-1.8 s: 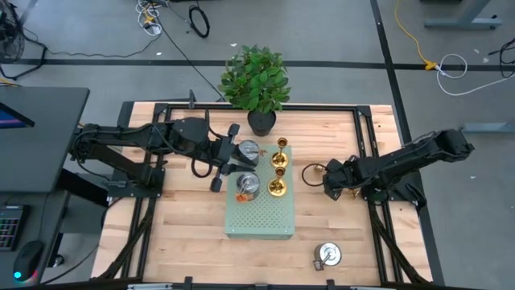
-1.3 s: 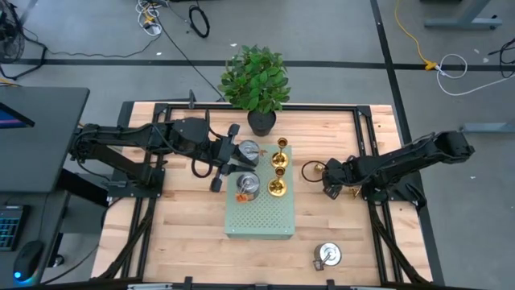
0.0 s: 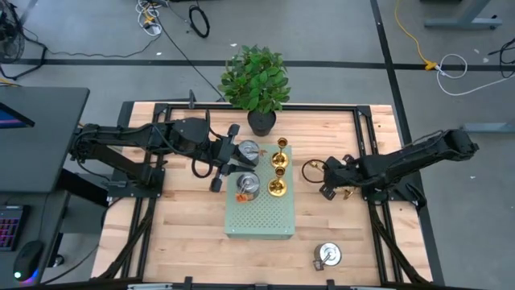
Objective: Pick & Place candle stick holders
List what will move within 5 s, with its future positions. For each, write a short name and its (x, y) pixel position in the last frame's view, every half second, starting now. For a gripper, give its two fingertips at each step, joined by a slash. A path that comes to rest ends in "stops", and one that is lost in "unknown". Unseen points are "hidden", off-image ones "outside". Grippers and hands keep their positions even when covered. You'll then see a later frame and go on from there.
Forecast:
gold candlestick holder: (332, 178) (327, 173) (324, 188) (312, 199) (300, 210) (289, 218) (282, 217) (278, 216) stops
robot's right gripper: (326, 177)/(326, 177) (324, 173)/(324, 173) (318, 188)/(318, 188) (312, 201)/(312, 201) (297, 217)/(297, 217) (284, 217)/(284, 216) (278, 213)/(278, 213) (274, 215)/(274, 215) (274, 215)/(274, 213) (273, 217)/(273, 210) (274, 222)/(276, 204)

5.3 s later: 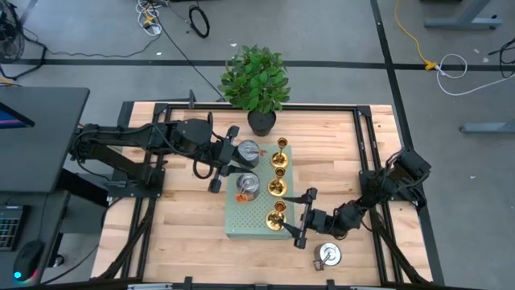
robot's right gripper: (277, 220)/(282, 198) (303, 213)/(315, 195) (324, 245)/(332, 221) (330, 254)/(337, 228) (321, 254)/(330, 226) (318, 283)/(315, 256) outside/(330, 269) outside/(326, 269) (332, 284)/(322, 255) (331, 273)/(325, 246) (331, 267)/(329, 241)

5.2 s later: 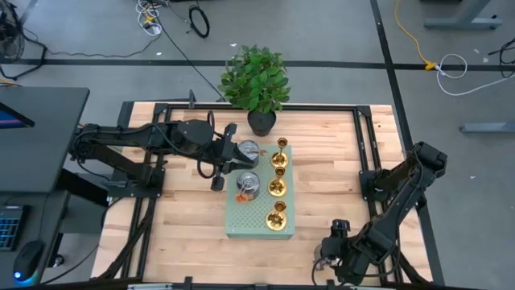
smoky glass candle holder with tag: (327, 255) (327, 255) (327, 255) (327, 255) (327, 255) (327, 255) (327, 255) (327, 255) (329, 255) (322, 258) (312, 254)
robot's right gripper: (329, 265)/(328, 240) (329, 266)/(329, 241) (329, 266)/(329, 242) (327, 267)/(328, 243) (325, 268)/(327, 244) (324, 267)/(326, 244) (323, 265)/(325, 244) (325, 264)/(328, 244) (326, 264)/(329, 243) (323, 268)/(325, 243) (316, 264)/(316, 237)

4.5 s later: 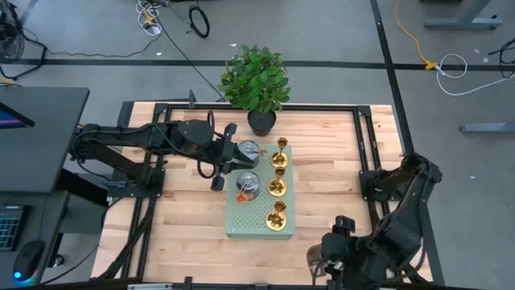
smoky glass candle holder with tag: (322, 258) (312, 254) (302, 255) (289, 242) (280, 230) (272, 215) (265, 207) (258, 204) (252, 200) (250, 199) (249, 198)
robot's left gripper: (254, 163)/(253, 167) (255, 159)/(255, 162) (258, 158)/(257, 161) (258, 158)/(258, 161) (261, 166)/(258, 184) (258, 183)/(250, 209) (256, 191)/(247, 219) (258, 193)/(250, 221) stops
robot's right gripper: (323, 268)/(325, 243) (316, 264)/(316, 237) (306, 268)/(303, 240) (294, 258)/(290, 230) (282, 245)/(279, 216) (277, 230)/(275, 201) (267, 220)/(266, 191) (259, 213)/(259, 185) (252, 211)/(252, 185) (244, 209)/(244, 185) (245, 210)/(244, 185)

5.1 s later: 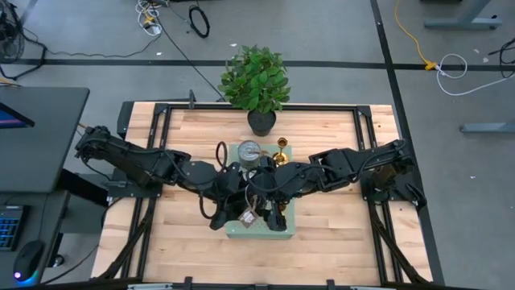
smoky glass candle holder with tag: (249, 198) (249, 197) (250, 193) (245, 188) (234, 208) (226, 223) (232, 222) (237, 221) (245, 221) (249, 220) (249, 218)
robot's left gripper: (256, 196)/(251, 219) (257, 192)/(253, 216) (257, 189)/(253, 213) (249, 187)/(246, 211) (240, 204)/(237, 232) (236, 213)/(234, 239) (243, 211)/(243, 234) (247, 212)/(247, 234) (257, 213)/(257, 236) stops
robot's right gripper: (245, 210)/(244, 185) (245, 209)/(244, 182) (253, 206)/(254, 178) (282, 205)/(283, 178) (301, 215)/(301, 187) (306, 222)/(305, 194) stops

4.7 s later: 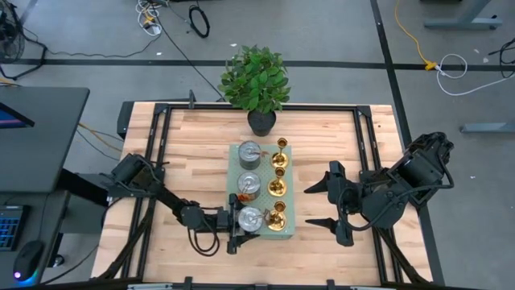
robot's left gripper: (260, 212)/(260, 235) (257, 212)/(258, 235) (258, 213)/(258, 236) (257, 212)/(258, 236) (255, 211)/(257, 235) (255, 207)/(258, 231) stops

